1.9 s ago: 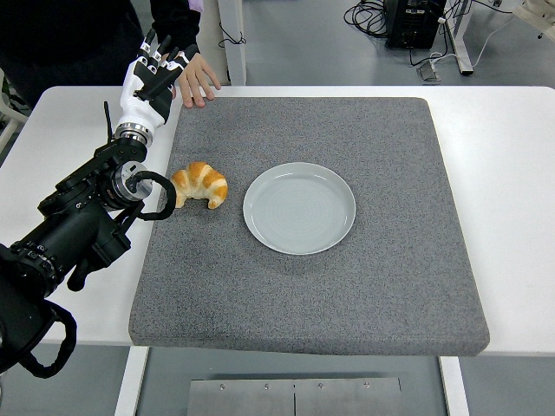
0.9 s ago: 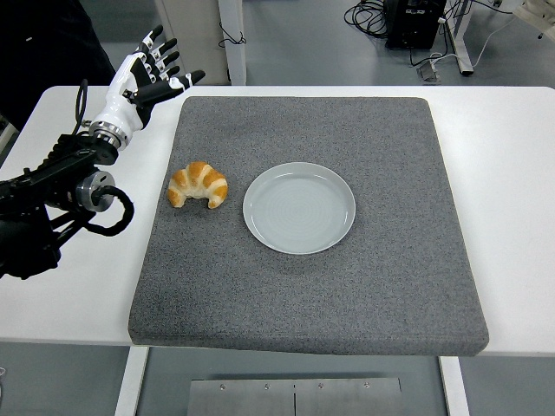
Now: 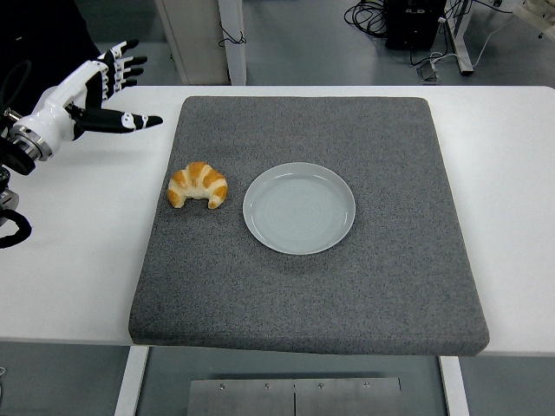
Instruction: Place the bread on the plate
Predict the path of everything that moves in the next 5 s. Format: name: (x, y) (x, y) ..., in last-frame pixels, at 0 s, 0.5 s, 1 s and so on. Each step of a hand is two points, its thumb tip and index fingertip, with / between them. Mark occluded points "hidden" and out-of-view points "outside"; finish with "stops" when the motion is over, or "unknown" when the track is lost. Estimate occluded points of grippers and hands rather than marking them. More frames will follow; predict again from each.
croissant: (198, 184) (198, 184) (198, 184) (198, 184) (198, 184) (198, 184) (199, 184) (202, 176) (203, 133) (199, 92) (243, 100)
white and black robot hand: (161, 120)/(137, 42) (169, 165)/(168, 83) (175, 191)/(185, 111) (186, 196)/(197, 120) (197, 200)/(210, 127) (208, 203)/(223, 139) (209, 201)/(228, 155) (214, 192)/(230, 164) (215, 149)/(230, 121) (212, 108)/(228, 80) (255, 118)/(274, 87)

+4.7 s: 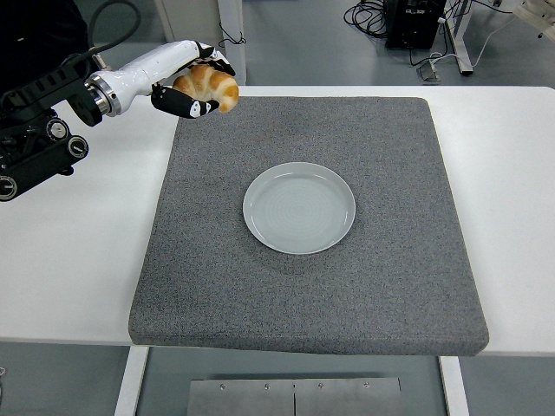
croissant: (206, 88) (268, 109) (294, 136) (296, 164) (293, 184) (292, 194) (292, 200) (294, 204) (294, 202) stops
white and black robot hand: (219, 104)/(235, 74) (279, 127)/(300, 96) (303, 153)/(327, 125) (305, 180)/(328, 155) (302, 199)/(324, 174) (300, 208)/(322, 185) (301, 214)/(322, 191) (302, 218)/(324, 195) (302, 218)/(328, 179) (304, 219)/(329, 153) (305, 190)/(316, 113)

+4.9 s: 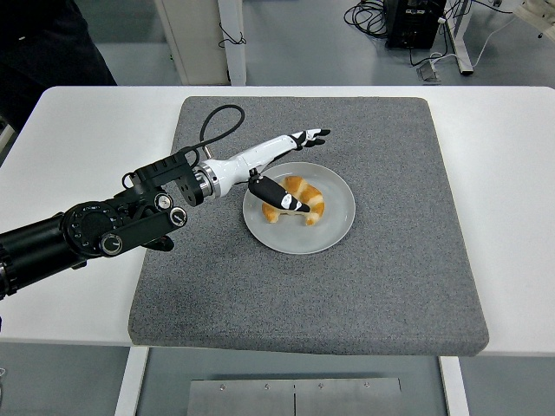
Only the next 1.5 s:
white and black robot hand: (310, 210)/(330, 132) (292, 131)/(277, 60) (271, 89)/(232, 34) (233, 78)/(189, 45)

